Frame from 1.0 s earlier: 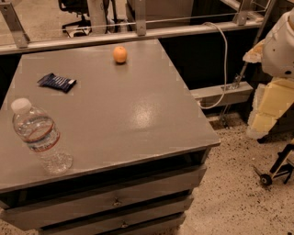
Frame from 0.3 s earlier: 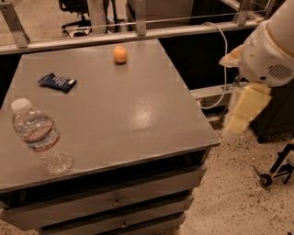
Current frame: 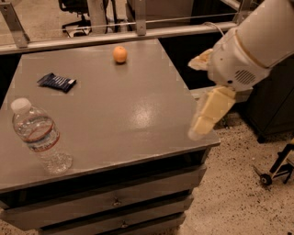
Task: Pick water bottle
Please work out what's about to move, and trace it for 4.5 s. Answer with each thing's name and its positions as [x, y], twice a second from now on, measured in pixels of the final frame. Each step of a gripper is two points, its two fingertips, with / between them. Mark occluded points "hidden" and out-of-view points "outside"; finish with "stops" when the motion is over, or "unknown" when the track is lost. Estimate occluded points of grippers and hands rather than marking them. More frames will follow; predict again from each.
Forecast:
clear plastic water bottle: [41, 136] [41, 136] [41, 136] [41, 136] [41, 136] [41, 136] [41, 136] [41, 136] [40, 130] [62, 118]
robot gripper: [193, 136]/[189, 65] [163, 140]/[162, 68] [148, 142]/[149, 71] [111, 148]/[114, 81] [80, 151]/[86, 87] [63, 157]/[69, 92] [48, 165]/[55, 97] [34, 167]/[42, 103] [27, 155]/[36, 116] [51, 137]/[58, 110]

